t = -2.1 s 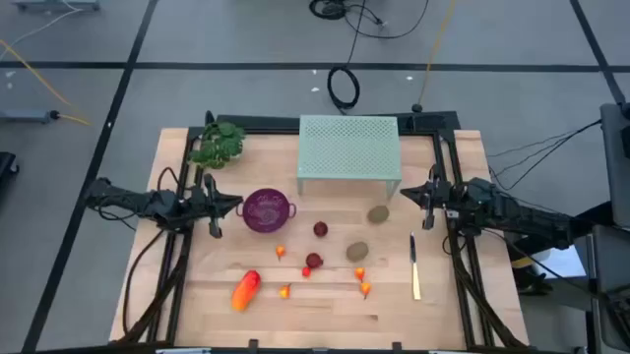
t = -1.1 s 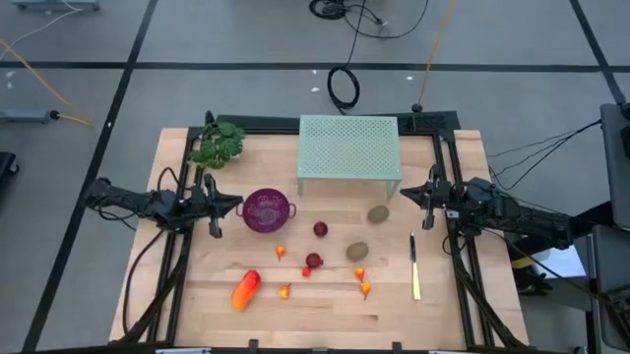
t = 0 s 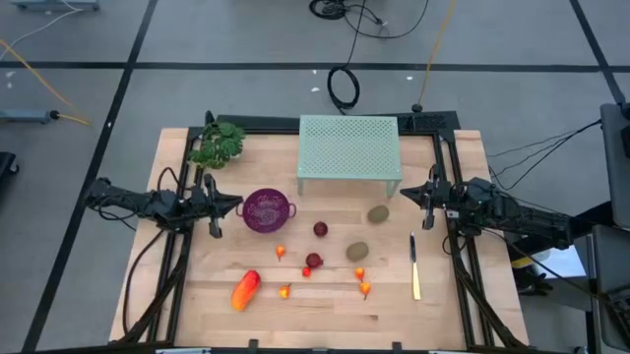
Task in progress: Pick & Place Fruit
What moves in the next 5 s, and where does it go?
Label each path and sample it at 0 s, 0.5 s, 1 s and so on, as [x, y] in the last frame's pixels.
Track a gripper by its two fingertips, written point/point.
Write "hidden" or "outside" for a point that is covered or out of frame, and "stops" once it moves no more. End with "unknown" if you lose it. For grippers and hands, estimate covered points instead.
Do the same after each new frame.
robot's left gripper: [243, 198]/[243, 200] [243, 199]/[243, 200] [243, 198]/[243, 200] [239, 192]/[239, 194] [224, 179]/[223, 180] [241, 174]/[242, 175] [264, 174]/[265, 176] [267, 190]/[268, 192] [261, 187]/[262, 189] [257, 183]/[265, 195] [250, 183]/[260, 195]

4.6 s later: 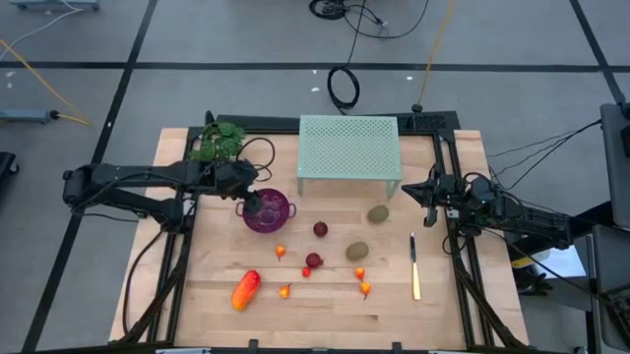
purple colander: [266, 210] [266, 210] [266, 210] [265, 210] [265, 209] [268, 212] [259, 220] [274, 204] [294, 170] [311, 154] [328, 137]
robot's left gripper: [254, 184]/[263, 196] [250, 185]/[260, 197] [250, 189]/[259, 199] [251, 190]/[257, 197] [252, 195]/[255, 198] [255, 199]/[256, 199] [250, 204]/[250, 204] [265, 185]/[265, 185] [283, 151]/[283, 151] [310, 132]/[310, 132] [316, 122]/[316, 122]

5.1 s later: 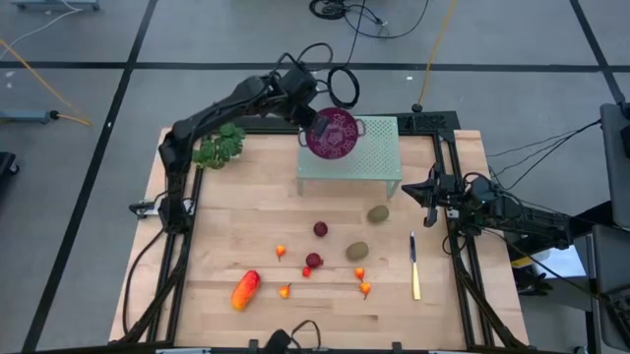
robot's left gripper: [314, 121]/[314, 121] [312, 124]/[312, 124] [310, 126]/[310, 126] [312, 127]/[312, 127] [313, 132]/[313, 132] [311, 131]/[313, 131] [308, 128]/[314, 131] [300, 113]/[310, 118] [275, 141]/[279, 145] [275, 171]/[275, 171] [267, 222]/[267, 222]

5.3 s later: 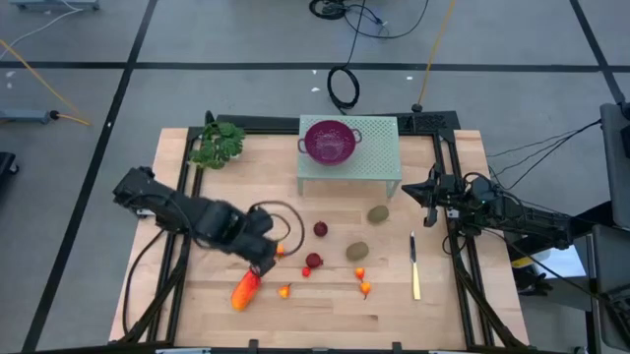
robot's left gripper: [255, 246]/[255, 246] [248, 281]/[249, 281] [235, 300]/[238, 301] [230, 291]/[247, 298] [230, 287]/[252, 300] [231, 282]/[252, 296] [236, 279]/[258, 295] [240, 279]/[259, 297] [240, 278]/[261, 294] [238, 281]/[258, 297] [232, 281]/[253, 296]

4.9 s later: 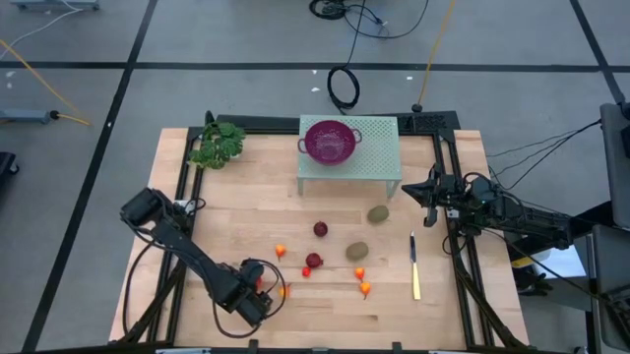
red-orange mango: [246, 290] [245, 291] [244, 291] [257, 274] [280, 263] [302, 266] [323, 272] [328, 264] [332, 248] [334, 243] [321, 247]
robot's left gripper: [235, 281]/[255, 297] [233, 280]/[252, 295] [236, 284]/[247, 292] [253, 267]/[265, 277] [282, 254]/[292, 267] [306, 259]/[314, 271] [333, 264]/[331, 279] [337, 265]/[333, 280] [339, 246]/[341, 245] [339, 241]/[342, 239] [323, 244]/[331, 252]

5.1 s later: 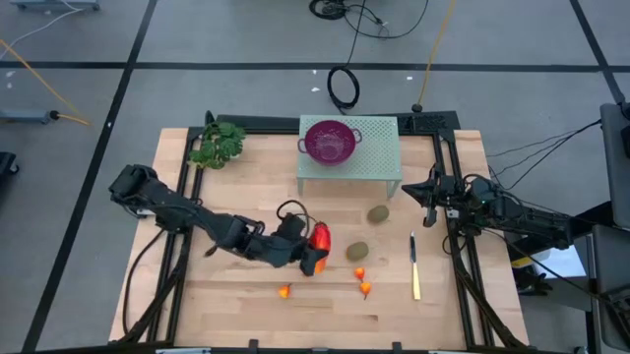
red-orange mango: [318, 248] [291, 203] [275, 155] [292, 120] [321, 117] [329, 127] [329, 136] stops
robot's left gripper: [320, 244]/[329, 252] [289, 207]/[300, 214] [275, 151]/[286, 157] [294, 110]/[306, 119] [325, 108]/[337, 118] [330, 121]/[340, 131] [326, 129]/[336, 139] [328, 133]/[338, 144] stops

